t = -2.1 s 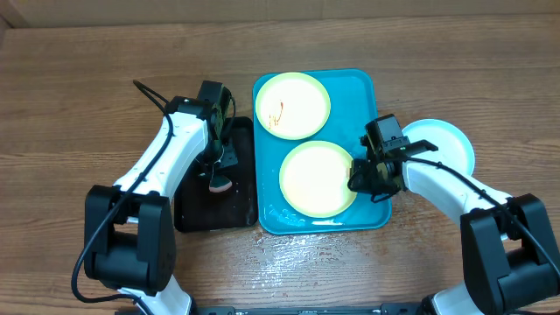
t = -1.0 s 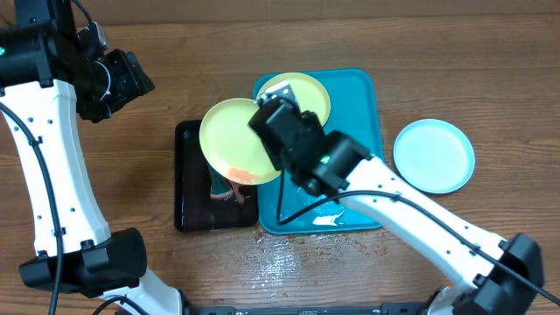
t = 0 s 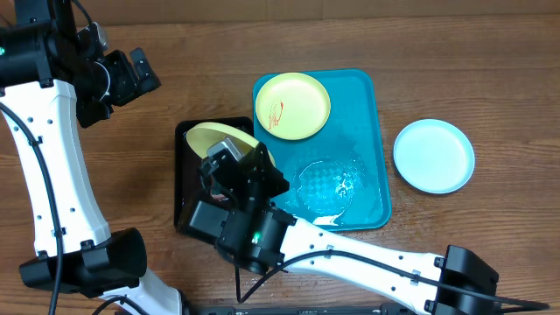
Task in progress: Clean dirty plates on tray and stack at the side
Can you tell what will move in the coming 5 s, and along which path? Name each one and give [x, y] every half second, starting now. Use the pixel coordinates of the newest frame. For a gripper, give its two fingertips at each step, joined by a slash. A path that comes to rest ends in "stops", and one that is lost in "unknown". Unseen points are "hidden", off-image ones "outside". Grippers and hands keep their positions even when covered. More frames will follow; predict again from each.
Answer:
yellow plate: [230, 152] [227, 155] [241, 144] [255, 133] [313, 132] [436, 146] [434, 156] stops
yellow plate: [292, 106] [292, 106] [292, 106] [292, 106] [292, 106] [292, 106] [292, 106] [292, 106] [295, 109] [305, 128] [313, 151]
robot's right gripper: [267, 148]/[267, 148] [264, 151]/[264, 151] [264, 151]/[264, 151] [274, 146]/[274, 146] [406, 106]/[406, 106] [469, 173]/[470, 174] [421, 116]/[435, 122] [335, 92]/[354, 90] [327, 108]/[340, 107] [349, 112]/[349, 112] [364, 150]/[364, 150]

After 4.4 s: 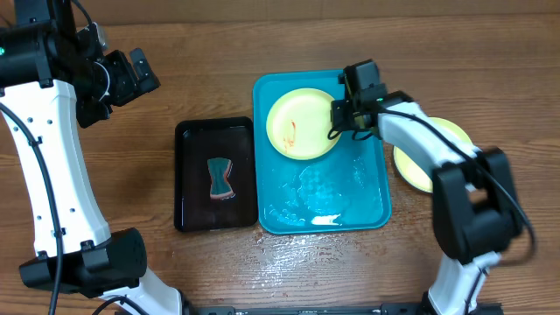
yellow plate: [304, 123] [311, 146] [318, 169] [319, 169] [319, 169] [319, 169] [319, 169] [317, 170] [313, 171] stops
green and orange sponge: [220, 179] [220, 179] [220, 179] [220, 179] [220, 179] [224, 180] [217, 171] [224, 138] [242, 122] [296, 156] [298, 168]
robot's left gripper: [114, 109]/[157, 83] [114, 109]/[157, 83] [136, 111]/[173, 88] [181, 141]/[217, 132] [208, 179]/[224, 175] [222, 176]/[226, 176] [214, 163]/[215, 163] [211, 120]/[211, 120] [231, 113]/[231, 113] [308, 142]/[308, 142] [280, 164]/[280, 165]
robot's right gripper: [342, 116]/[342, 116] [370, 137]/[370, 137] [354, 170]/[362, 172] [362, 166]/[372, 167] [364, 170]/[374, 170] [366, 168]/[376, 169] [377, 164]/[390, 166] [358, 174]/[369, 175] [349, 179]/[351, 180] stops

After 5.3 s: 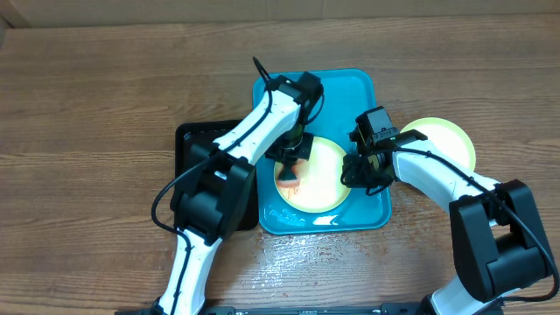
yellow plate: [312, 174] [311, 174] [310, 173] [309, 172] [312, 171] [314, 170] [314, 186] [311, 187] [314, 181] [317, 177] [317, 174]
green and orange sponge: [290, 171] [288, 173] [286, 176] [287, 170] [311, 163] [329, 167] [314, 186] [289, 181] [306, 181] [315, 192] [295, 181]
robot's left gripper: [290, 164]/[290, 164] [331, 184]/[331, 184] [292, 189]/[292, 189] [272, 159]/[272, 159] [308, 143]/[308, 143] [340, 161]/[340, 161] [314, 184]/[314, 184] [279, 173]/[279, 173] [305, 168]/[305, 168] [318, 193]/[318, 193] [279, 175]/[280, 175]

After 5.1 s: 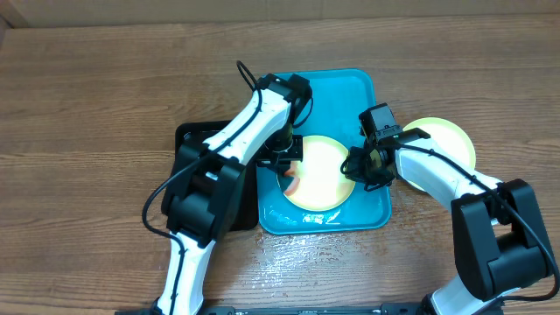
yellow plate: [317, 173] [319, 171] [323, 173] [308, 162] [262, 159] [237, 164] [223, 165] [223, 165] [224, 162] [219, 158] [228, 142]
green and orange sponge: [290, 178] [235, 163] [214, 173] [216, 182] [216, 182] [216, 182] [216, 182] [216, 182] [216, 182] hidden hidden
robot's left gripper: [278, 171]/[278, 171] [232, 140]/[233, 140] [208, 178]/[211, 177] [185, 145]/[214, 134] [149, 105]/[188, 80] [142, 109]/[183, 85] stops
robot's right gripper: [354, 175]/[356, 176] [357, 176]/[359, 177] [359, 177]/[360, 177] [361, 156]/[361, 156] [292, 145]/[292, 145] [278, 147]/[278, 147] [263, 158]/[263, 158] [265, 156]/[265, 156] [266, 155]/[266, 155] [262, 150]/[262, 150] [264, 146]/[264, 146]

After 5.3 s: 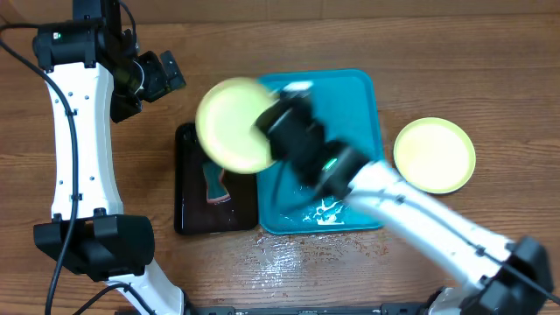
yellow plate: [240, 125] [422, 88] [429, 153] stops
robot's right gripper: [296, 122]/[297, 122] [461, 120]/[461, 120] [455, 171]/[462, 179] [436, 141]/[454, 155] [357, 166]/[392, 159] [388, 132]/[434, 117] [405, 170]/[456, 157] [392, 182]/[438, 169] [387, 186]/[431, 173] stops

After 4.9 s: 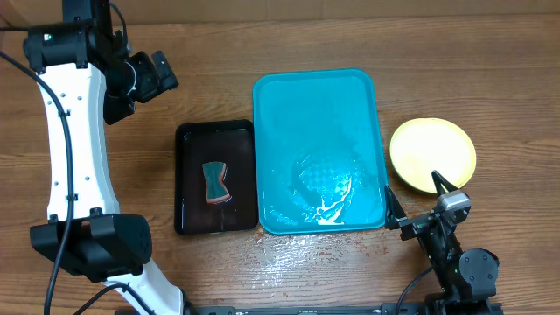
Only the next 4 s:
robot's left gripper: [134, 111]/[175, 86] [156, 89]/[208, 76] [115, 97]/[174, 80] [114, 169]/[164, 154] [133, 182]/[178, 172] [148, 190]/[189, 180] stops

